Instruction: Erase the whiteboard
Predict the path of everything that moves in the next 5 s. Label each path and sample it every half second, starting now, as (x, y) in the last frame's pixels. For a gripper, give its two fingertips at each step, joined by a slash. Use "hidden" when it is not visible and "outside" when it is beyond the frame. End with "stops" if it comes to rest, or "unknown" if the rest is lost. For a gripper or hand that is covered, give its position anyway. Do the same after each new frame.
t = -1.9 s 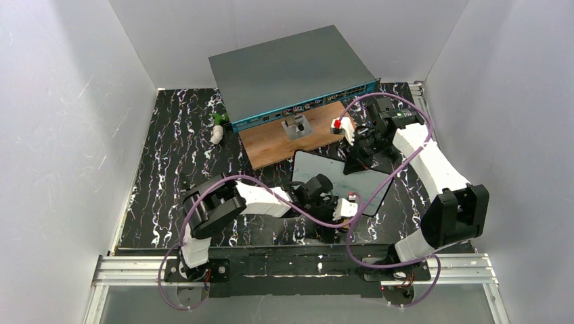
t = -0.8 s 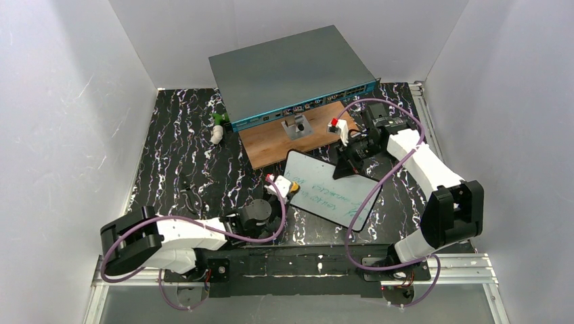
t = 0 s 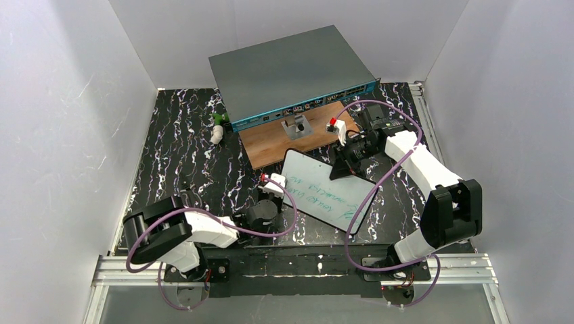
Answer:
robot's left gripper: (279, 185)/(282, 186) (280, 181)/(283, 182) (281, 175)/(284, 176) (278, 185)/(281, 186) (287, 173)/(289, 174) (282, 170)/(285, 172) (283, 188)/(285, 190) (284, 175)/(287, 177) (285, 182)/(288, 184) (286, 182)/(288, 184) (290, 178)/(293, 180)

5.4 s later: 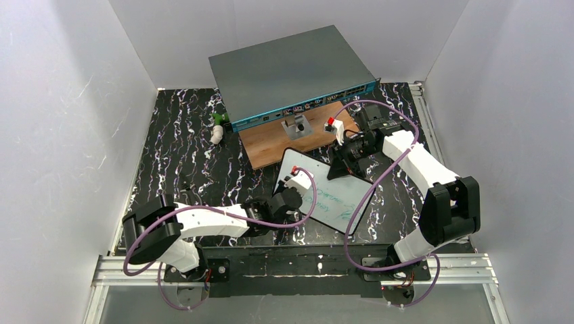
robot's left gripper: (291, 188)/(294, 189) (292, 184)/(295, 185) (290, 194)/(292, 195) (296, 183)/(299, 184) (291, 195)/(294, 197) (295, 181)/(297, 183) (298, 188)/(301, 189) (297, 185)/(299, 186) (285, 180)/(287, 181) (301, 191)/(304, 193) (305, 194)/(308, 195)

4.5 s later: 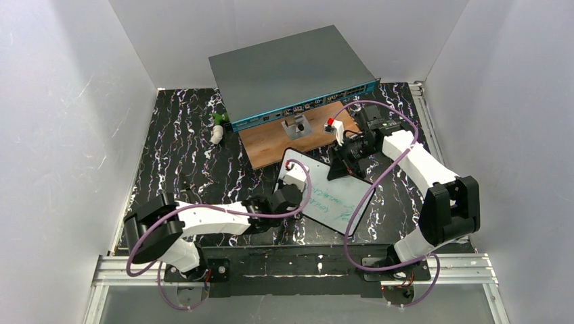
robot's left gripper: (298, 190)/(301, 192) (305, 193)/(308, 194) (306, 195)/(309, 196) (311, 188)/(314, 190) (304, 195)/(306, 196) (316, 181)/(319, 183) (308, 190)/(311, 192) (297, 189)/(299, 191) (317, 201)/(320, 203) (315, 194)/(318, 196) (302, 178)/(305, 180)

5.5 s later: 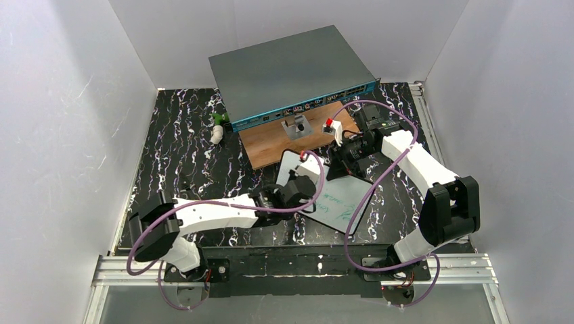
robot's left gripper: (306, 182)/(309, 183) (314, 193)/(317, 194) (303, 189)/(306, 190) (321, 199)/(323, 201) (320, 190)/(323, 192) (324, 192)/(327, 194) (321, 201)/(324, 203) (306, 198)/(309, 199) (309, 199)/(312, 201) (323, 206)/(325, 208) (307, 194)/(310, 196)

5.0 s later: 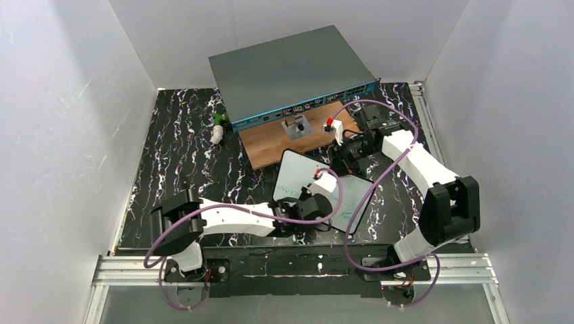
robot's left gripper: (313, 200)/(315, 201) (311, 197)/(314, 198) (322, 198)/(325, 200) (313, 196)/(316, 197) (324, 197)/(326, 199) (327, 197)/(329, 198) (319, 196)/(322, 198) (328, 199)/(331, 201) (318, 197)/(321, 198) (330, 201)/(333, 203) (319, 197)/(321, 198)

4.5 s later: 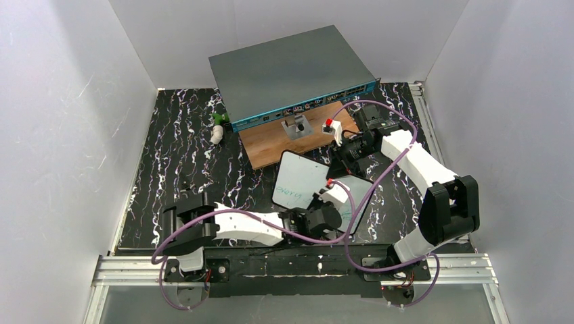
robot's left gripper: (325, 200)/(328, 201) (327, 200)/(330, 202) (318, 196)/(320, 197) (331, 200)/(333, 202) (321, 196)/(324, 198) (327, 199)/(330, 201) (317, 194)/(319, 196) (333, 200)/(336, 202) (313, 192)/(315, 193) (327, 198)/(329, 199) (314, 192)/(317, 194)

